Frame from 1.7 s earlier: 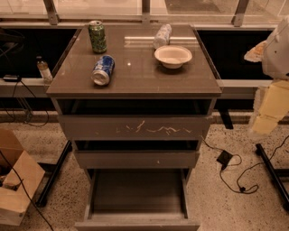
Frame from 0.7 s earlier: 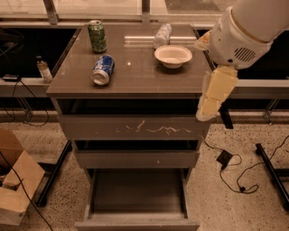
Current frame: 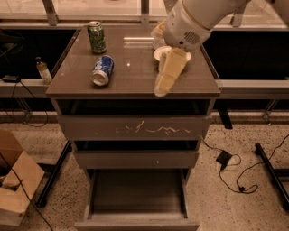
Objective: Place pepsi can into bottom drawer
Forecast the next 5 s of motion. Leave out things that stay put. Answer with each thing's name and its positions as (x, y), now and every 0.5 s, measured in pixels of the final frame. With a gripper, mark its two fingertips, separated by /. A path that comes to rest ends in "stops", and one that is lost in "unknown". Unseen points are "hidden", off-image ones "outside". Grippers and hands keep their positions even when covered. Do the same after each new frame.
robot gripper with yellow fingers: (158, 94)/(152, 34) (145, 86)/(140, 32) (135, 89)/(131, 37) (126, 93)/(124, 42) (115, 88)/(117, 39) (107, 87)/(110, 41) (101, 85)/(105, 43) (97, 83)/(104, 45) (97, 83)/(103, 49) (98, 83)/(101, 52) (100, 83)/(101, 49)

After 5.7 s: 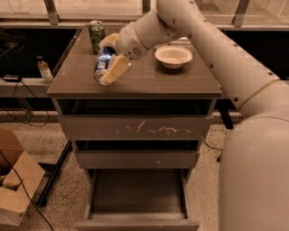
blue pepsi can: (105, 65) (107, 92) (108, 119) (108, 137) (110, 144) (117, 154) (126, 166) (130, 176) (130, 180) (132, 186) (133, 192)
robot gripper with yellow fingers: (103, 83)/(100, 45) (107, 112)/(97, 72) (111, 142)/(94, 99) (113, 161)/(91, 117) (114, 166)/(93, 125) (121, 174)/(104, 134) (126, 185)/(116, 146) (130, 194)/(123, 156) (130, 197)/(123, 160) (130, 203)/(128, 168) (131, 208)/(132, 176)

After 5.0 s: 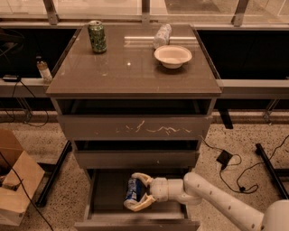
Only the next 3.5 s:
blue pepsi can: (133, 192) (135, 195) (135, 196) (135, 198) (137, 201) (134, 207) (132, 210) (128, 208)
robot gripper with yellow fingers: (131, 208)/(132, 176) (133, 208)/(135, 180) (132, 208)/(134, 181) (132, 209)/(134, 184) (133, 211)/(135, 187) (129, 217)/(132, 193) (128, 221)/(132, 196) (126, 216)/(134, 186)

